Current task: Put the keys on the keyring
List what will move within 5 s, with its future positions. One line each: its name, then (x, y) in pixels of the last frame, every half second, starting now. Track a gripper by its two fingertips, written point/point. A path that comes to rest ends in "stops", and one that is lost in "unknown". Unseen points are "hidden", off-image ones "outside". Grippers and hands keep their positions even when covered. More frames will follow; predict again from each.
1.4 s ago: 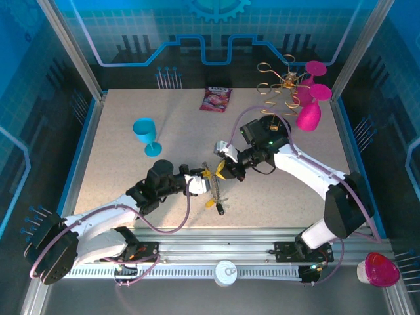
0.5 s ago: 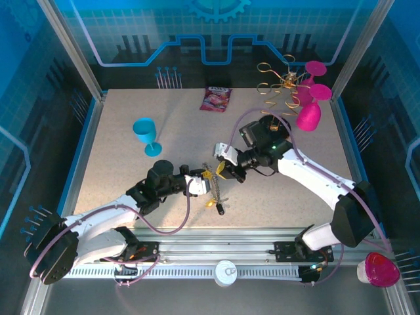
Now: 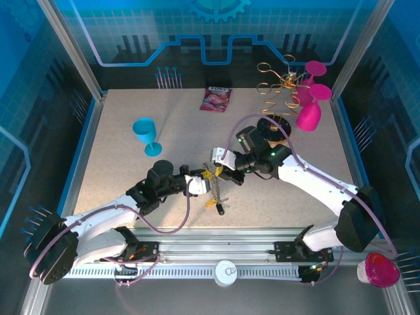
key with blue tag: (217, 176) (218, 176) (219, 177) (220, 177) (216, 176) (217, 175) (216, 173) (214, 171) (210, 169) (207, 163) (217, 160)
key with black tag: (221, 207) (221, 207) (221, 207) (221, 206) (220, 206) (220, 206) (220, 206) (220, 205) (220, 204) (221, 207) (210, 205)
robot's right gripper: (217, 174)/(217, 174) (216, 177)/(216, 176) (218, 173)/(218, 172) (221, 175)/(221, 175) (216, 174)/(216, 173) (218, 172)/(218, 172) (216, 171)/(216, 171) (213, 168)/(213, 167) (210, 167)/(210, 167) (208, 159)/(208, 159) (221, 159)/(221, 159)

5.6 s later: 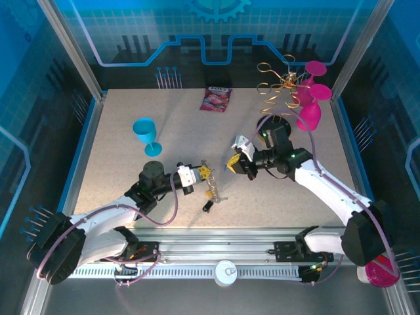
key with blue tag: (228, 168) (230, 173) (232, 180) (233, 189) (234, 192) stops
robot's right gripper: (228, 166)/(229, 165) (222, 180)/(222, 179) (239, 183)/(239, 183) (235, 189)/(236, 184) (222, 177)/(222, 175) (220, 180)/(220, 177) (217, 180)/(218, 176) (215, 177)/(215, 177) (214, 172)/(214, 171) (216, 175)/(217, 171) (220, 178)/(220, 173)

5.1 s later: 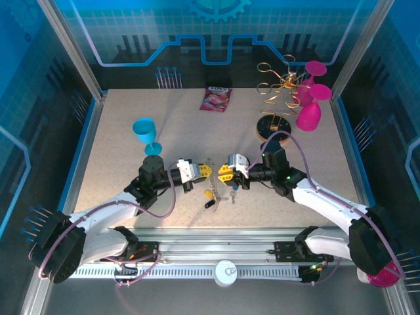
robot's right gripper: (219, 178)/(219, 173) (217, 175)/(217, 170) (214, 173)/(214, 171) (215, 172)/(215, 171) (213, 174)/(213, 173) (231, 166)/(235, 161) (237, 195)/(244, 193) (228, 187)/(236, 187) (232, 190)/(238, 189) (235, 190)/(236, 190) (239, 178)/(240, 178)

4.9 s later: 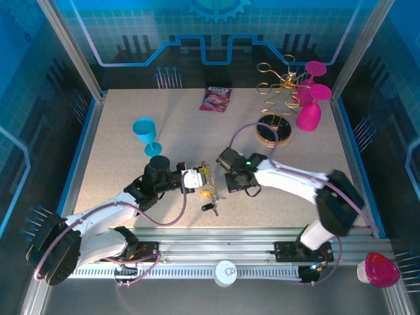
large metal keyring: (209, 183) (211, 184) (213, 186) stops
key with blue tag: hidden hidden (222, 180) (217, 178) (217, 179) (217, 177) (217, 176) (217, 175) (221, 170) (222, 177) (220, 177)
key with yellow tag: (212, 196) (213, 198) (214, 201) (215, 203) (215, 204) (215, 203) (215, 204) (215, 205) (217, 205) (217, 200) (217, 199)
robot's left gripper: (208, 172)/(208, 172) (208, 172)/(208, 172) (210, 173)/(210, 174) (213, 177)/(213, 177) (214, 177)/(214, 177) (213, 176)/(213, 176) (212, 174)/(212, 174) (212, 173)/(212, 173) (216, 178)/(216, 178) stops
robot's right gripper: (238, 183)/(238, 183) (231, 167)/(231, 166) (223, 177)/(223, 176) (216, 175)/(216, 175) (217, 176)/(217, 175) (217, 173)/(217, 173) (216, 172)/(216, 172) (217, 170)/(217, 170) (222, 164)/(222, 164) (223, 172)/(224, 171) (220, 174)/(220, 174)

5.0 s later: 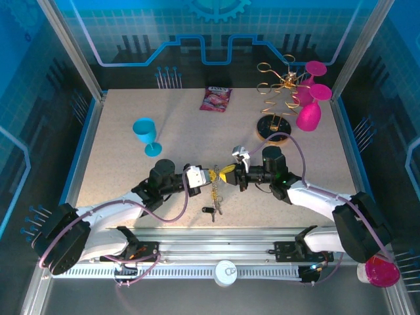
robot's right gripper: (220, 174)/(220, 174) (223, 172)/(223, 172) (219, 172)/(220, 171) (219, 169)/(220, 169) (219, 167)/(219, 167) (218, 167)/(221, 163) (227, 167)/(230, 159) (220, 175)/(222, 167) (222, 173)/(222, 171) (220, 174)/(220, 173) (224, 172)/(226, 165)

